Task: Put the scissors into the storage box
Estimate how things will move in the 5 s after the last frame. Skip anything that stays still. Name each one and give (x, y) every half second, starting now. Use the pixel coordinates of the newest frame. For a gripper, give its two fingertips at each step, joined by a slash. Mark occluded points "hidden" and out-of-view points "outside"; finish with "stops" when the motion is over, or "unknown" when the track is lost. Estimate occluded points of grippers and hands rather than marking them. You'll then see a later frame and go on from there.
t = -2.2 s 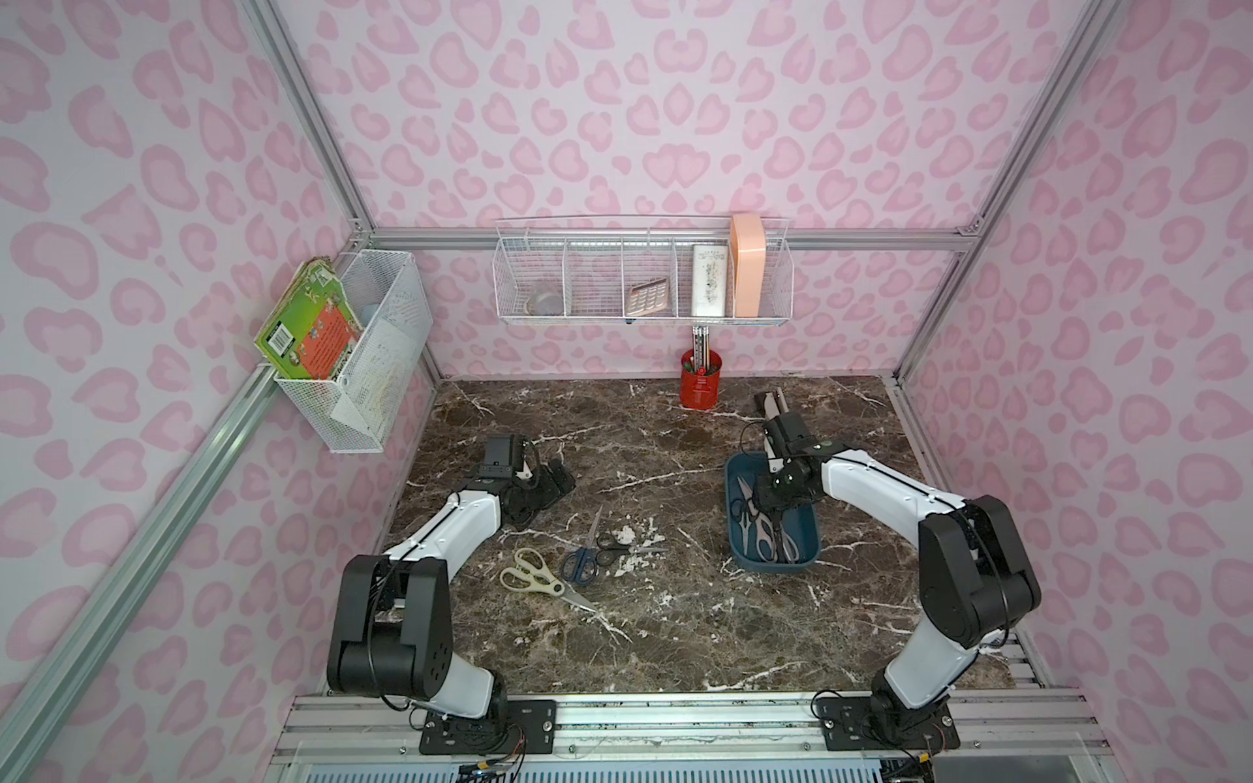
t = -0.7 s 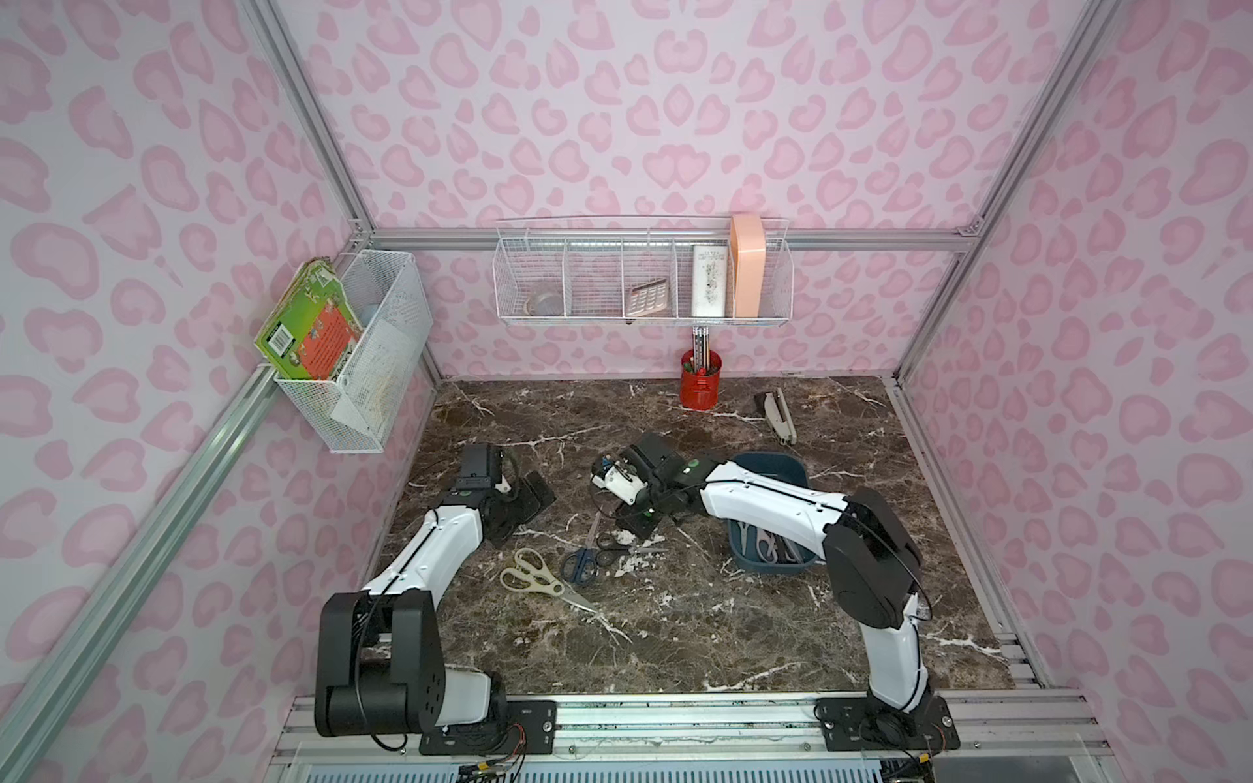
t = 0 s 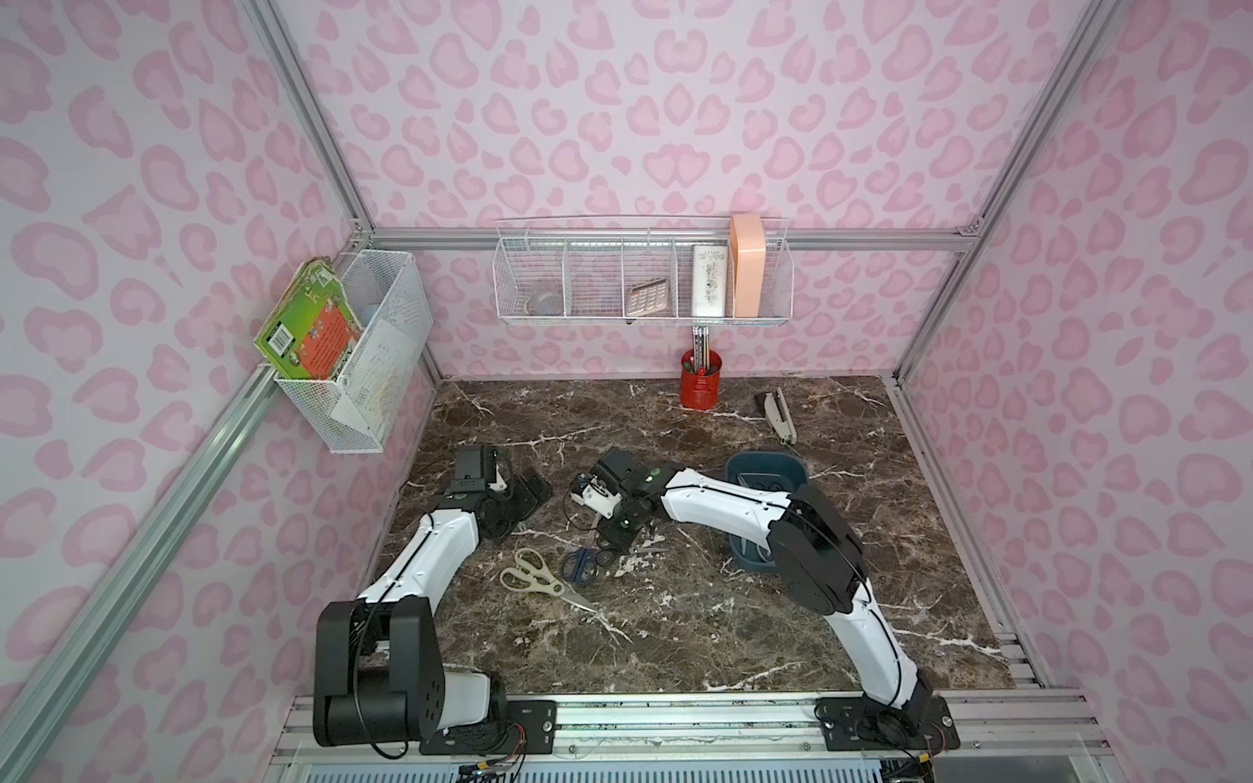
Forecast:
black-handled scissors: (626, 548) (626, 548) (624, 548) (624, 546) (631, 533) (659, 498) (738, 490) (771, 504) stops
left gripper: (533, 468)/(552, 491) (530, 469)/(549, 493) (529, 470)/(548, 493) (529, 470)/(548, 493) (530, 471)/(549, 495) (535, 472)/(555, 494) (546, 470)/(565, 492) (558, 473)/(576, 496) (565, 486)/(581, 511) (571, 502)/(586, 529) (585, 515)/(594, 543)
right gripper: (615, 552)/(599, 536) (613, 553)/(599, 539) (610, 552)/(598, 539) (610, 548)/(600, 536) (621, 535)/(611, 523) (651, 496)/(644, 485) (733, 484)/(729, 475) (768, 502)/(764, 490) (771, 499)/(767, 484) (770, 493)/(766, 474) (754, 496)/(748, 477)

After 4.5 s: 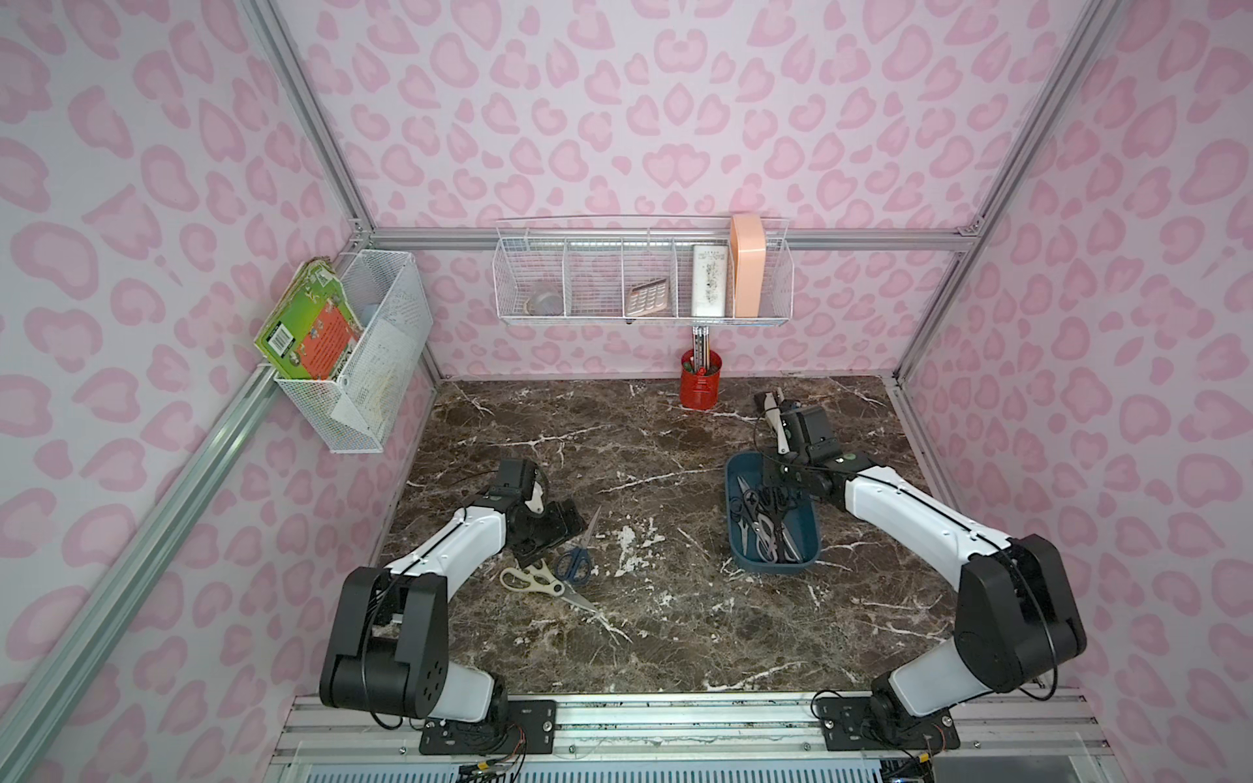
blue-handled scissors: (578, 556) (578, 556) (578, 554) (580, 552) (581, 552) (595, 547) (612, 542) stops
left gripper: (570, 501)/(585, 529) (584, 514)/(594, 543) (592, 512)/(600, 541) (592, 505)/(600, 534) (593, 513)/(602, 541) (606, 505)/(618, 532) (593, 485)/(607, 512) (545, 465)/(563, 490) (539, 466)/(557, 489) (525, 462)/(544, 485) (525, 463)/(544, 486)
right gripper: (771, 493)/(767, 474) (755, 496)/(749, 477) (730, 502)/(723, 482) (701, 510)/(690, 488) (685, 515)/(672, 493) (683, 518)/(669, 496) (666, 529)/(651, 508) (623, 551)/(605, 533) (616, 557)/(598, 540) stops

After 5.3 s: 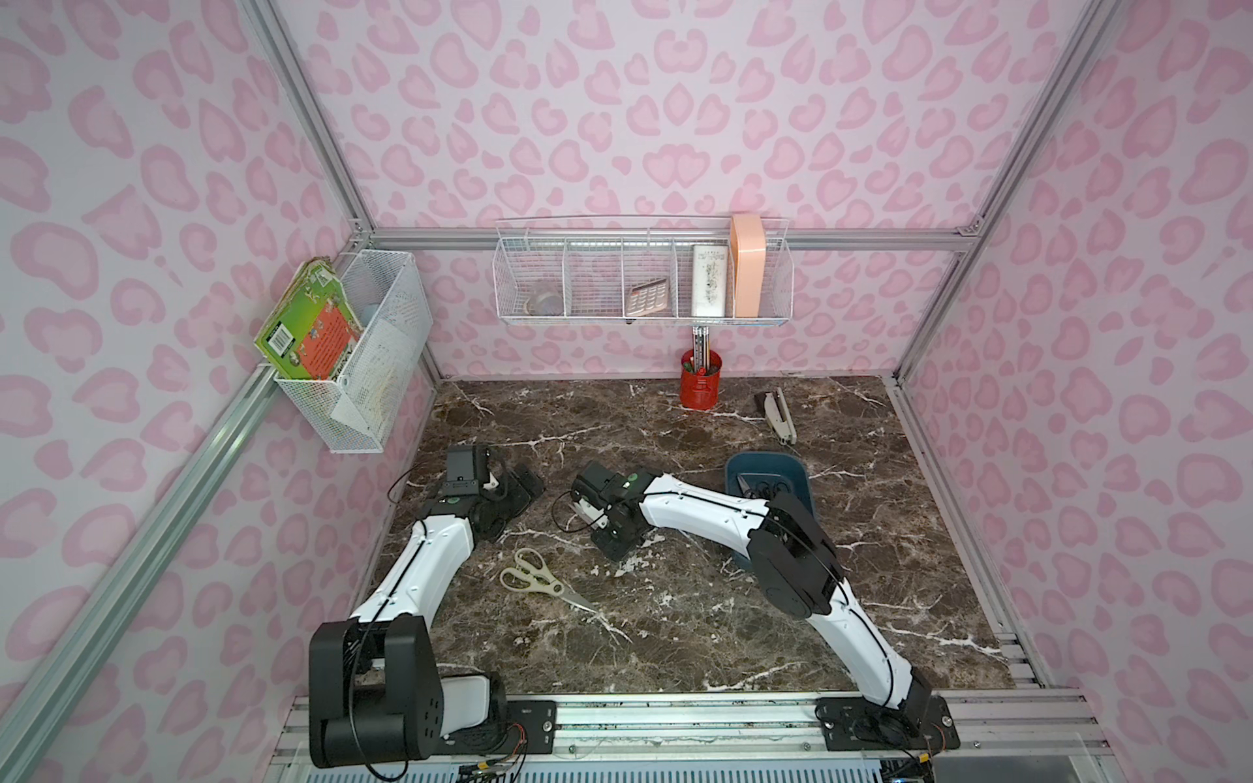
cream-handled scissors: (546, 581) (546, 581) (546, 581) (546, 581) (546, 581) (546, 581) (546, 581) (551, 582) (566, 582) (585, 577) (590, 582)
blue-handled scissors: (615, 538) (656, 504) (744, 487) (750, 517) stops
left gripper: (525, 464)/(544, 487) (531, 466)/(550, 489) (552, 464)/(572, 485) (570, 466)/(589, 489) (564, 468)/(582, 493) (540, 495)/(554, 521) (536, 541)/(540, 568) (552, 538)/(556, 562) (570, 525)/(578, 549) (582, 523)/(589, 550) (589, 527)/(598, 554)
right gripper: (611, 556)/(599, 544) (650, 514)/(641, 502) (738, 489)/(732, 478) (750, 525)/(744, 513) (750, 532)/(740, 515) (754, 521)/(746, 499) (738, 501)/(730, 480) (718, 498)/(709, 476) (718, 502)/(708, 480) (717, 505)/(707, 482) (708, 510)/(697, 488)

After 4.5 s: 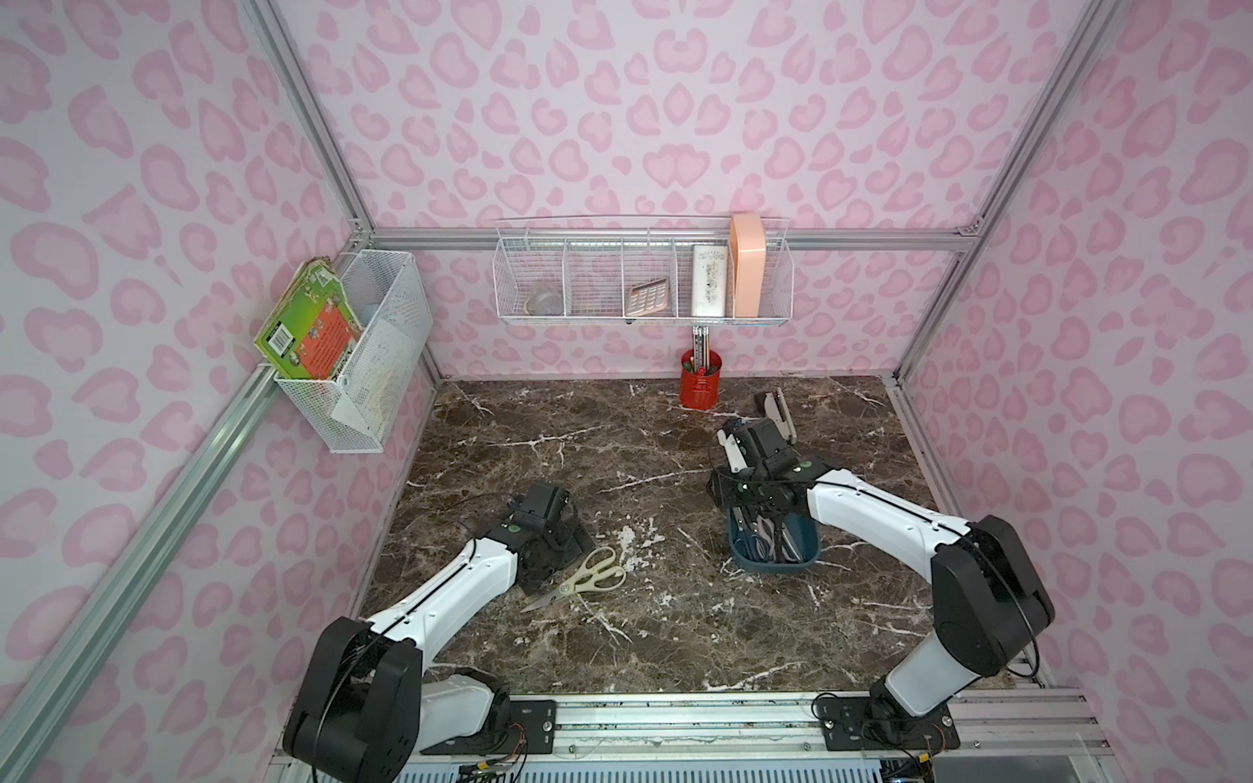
cream-handled scissors: (585, 577) (590, 582) (594, 586) (597, 588) (595, 586) (595, 585) (594, 587) (591, 585) (593, 579) (593, 576) (621, 548)
left gripper: (582, 523)/(589, 550) (589, 527)/(598, 554) (597, 532)/(607, 558) (586, 517)/(600, 543) (550, 474)/(568, 500) (544, 466)/(564, 491) stops
right gripper: (717, 505)/(707, 482) (708, 510)/(697, 488) (698, 516)/(687, 494) (678, 532)/(666, 512) (642, 567)/(628, 549) (628, 576)/(617, 558) (624, 579)/(612, 562) (617, 572)/(605, 558) (611, 564)/(601, 552) (613, 560)/(603, 548) (646, 532)/(636, 520)

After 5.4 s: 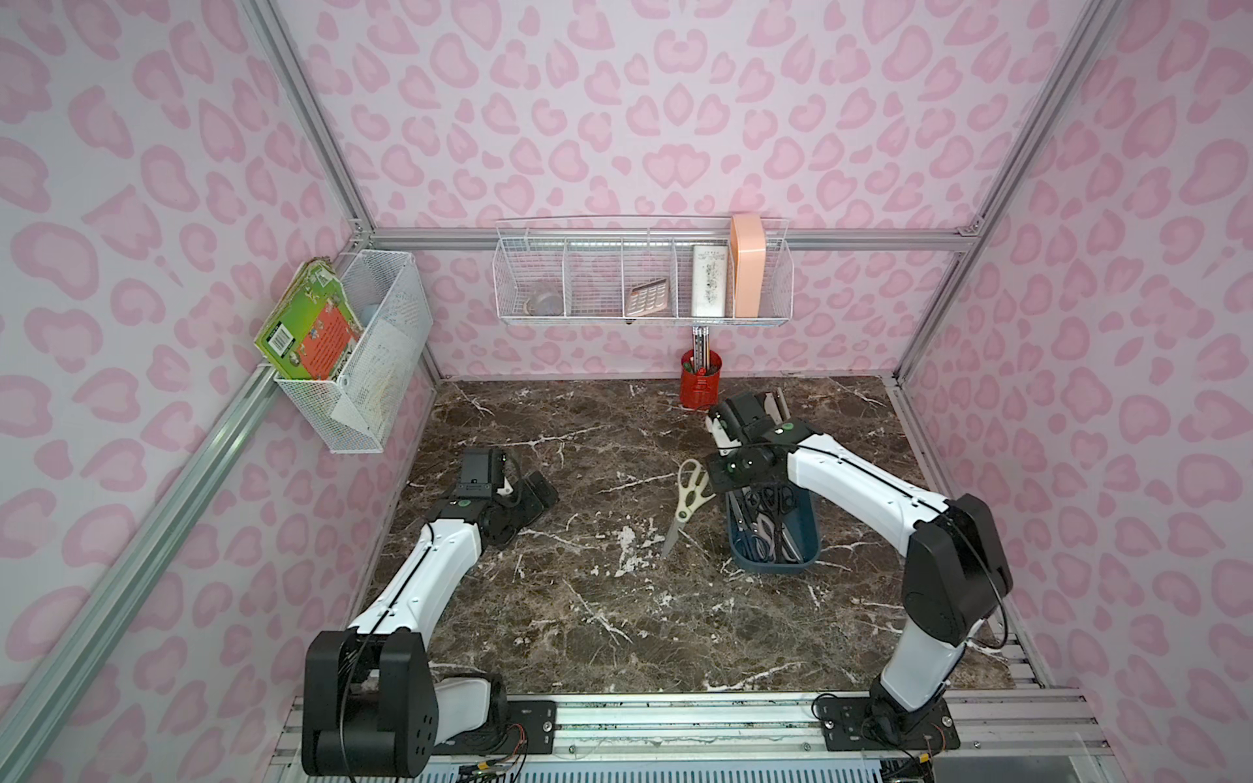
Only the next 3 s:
cream-handled scissors: (687, 499) (764, 503) stops
left gripper: (538, 472)/(558, 497) (572, 470)/(587, 497) (569, 473)/(582, 500) (566, 476)/(578, 503) (541, 481)/(550, 504) stops
right gripper: (715, 489)/(707, 478) (793, 495)/(785, 482) (795, 495)/(786, 480) (797, 495)/(787, 478) (835, 522)/(833, 496) (840, 539)/(844, 507) (832, 523)/(833, 489)

